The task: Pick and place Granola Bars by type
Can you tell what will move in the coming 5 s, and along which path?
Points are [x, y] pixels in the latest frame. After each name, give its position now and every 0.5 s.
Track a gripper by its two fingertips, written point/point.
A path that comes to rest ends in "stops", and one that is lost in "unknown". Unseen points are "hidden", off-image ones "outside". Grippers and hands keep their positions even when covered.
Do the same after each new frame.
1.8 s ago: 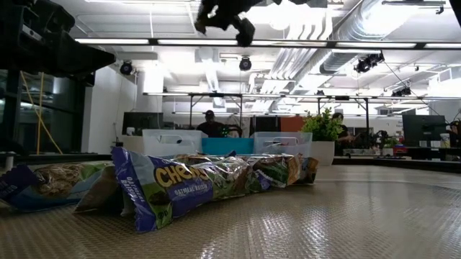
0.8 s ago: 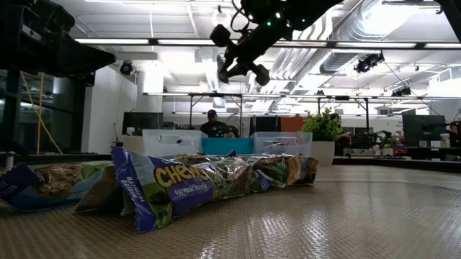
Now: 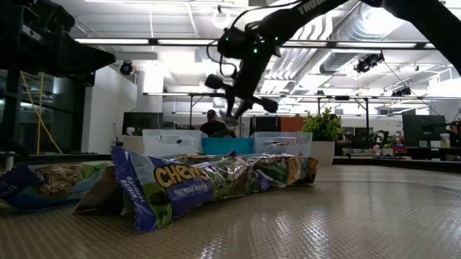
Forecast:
wrapped granola bar: [229, 119] [240, 137] [239, 143] [238, 147] hidden hidden hidden hidden hidden hidden hidden
right gripper: [228, 117]/[235, 118] [236, 134]/[243, 135] [233, 137]/[242, 139] [228, 139]/[239, 141] [222, 119]/[231, 125] [200, 69]/[206, 76] [184, 50]/[189, 57] [179, 60]/[183, 67] [173, 70]/[176, 78] [173, 109]/[178, 113] [170, 140]/[177, 143]

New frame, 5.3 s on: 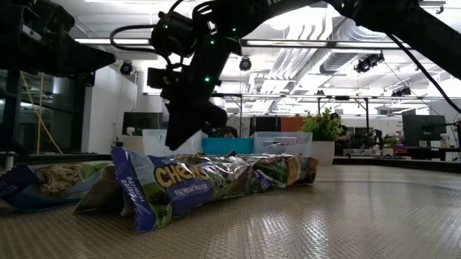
wrapped granola bar: hidden hidden hidden hidden hidden hidden hidden [186, 145] [173, 54] [165, 14] [214, 64]
right gripper: [166, 145]/[173, 150] [168, 152]/[175, 155] [170, 158]/[177, 159] [170, 160]/[177, 161] [173, 164]/[180, 164] [175, 167]/[180, 166] [176, 162]/[180, 162] [177, 150]/[181, 150] [165, 53]/[171, 55] [152, 6]/[159, 10] [212, 60]/[219, 62]

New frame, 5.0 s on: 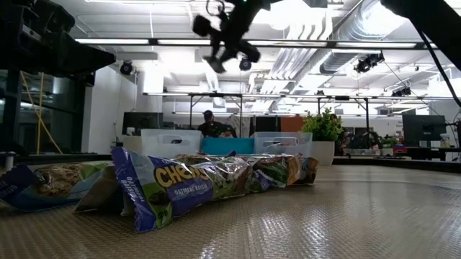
wrapped granola bar: [214, 64] [228, 95] [228, 121] [226, 131] [218, 134] [215, 135] [212, 136] hidden hidden hidden hidden
right gripper: [212, 60]/[219, 62] [223, 93]/[231, 94] [223, 118]/[231, 118] [222, 128]/[231, 129] [215, 131]/[224, 132] [212, 132]/[221, 134] [209, 134]/[218, 135] [207, 134]/[220, 136] [201, 129]/[216, 131] [200, 99]/[212, 104] [200, 62]/[209, 69]

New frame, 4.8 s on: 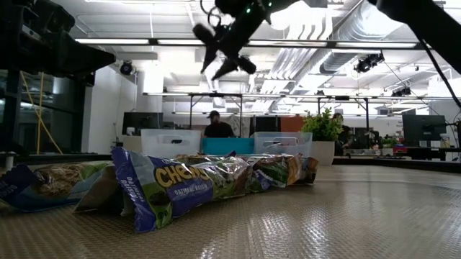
right gripper: [201, 73]/[212, 80] [197, 44]/[206, 53] [197, 21]/[205, 30] [194, 39]/[201, 47] [192, 58]/[197, 64] [198, 91]/[204, 94] [209, 133]/[219, 133] [208, 151]/[217, 150] [203, 162]/[212, 160] [199, 170]/[208, 168] [198, 172]/[205, 171]

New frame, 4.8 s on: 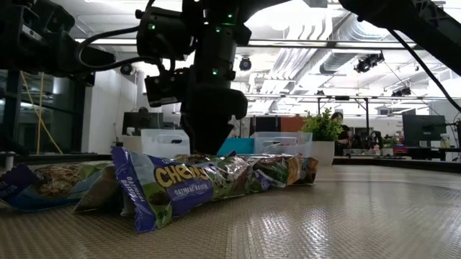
wrapped granola bar: hidden hidden [207, 145] [171, 96] [140, 55] [148, 59] [193, 95] [227, 116] [233, 129] [230, 139] hidden
right gripper: [199, 172]/[206, 170] [198, 173]/[203, 172] [191, 155]/[196, 155] [150, 94]/[157, 96] [124, 46]/[135, 51] [139, 48]/[149, 55] [187, 87]/[196, 91] [221, 110]/[229, 112] [228, 124]/[236, 125] [225, 135]/[234, 136] [219, 122]/[228, 126]

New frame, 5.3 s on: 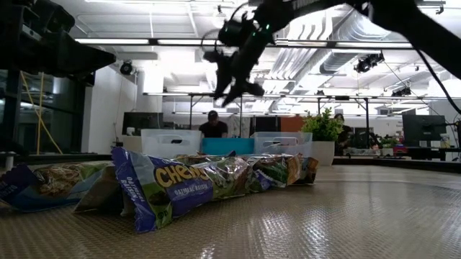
wrapped granola bar: [265, 170] [265, 170] [265, 170] [265, 170] [265, 170] [265, 170] [265, 170] [265, 170] [262, 169] [241, 151] [194, 107]
right gripper: [214, 100]/[222, 107] [214, 41]/[220, 53] [210, 14]/[217, 28] [235, 50]/[238, 56] [231, 109]/[241, 114] [234, 133]/[244, 135] [237, 157]/[247, 156] [241, 175]/[250, 172] [243, 179]/[250, 176] [225, 158]/[231, 156] [180, 111]/[186, 111]

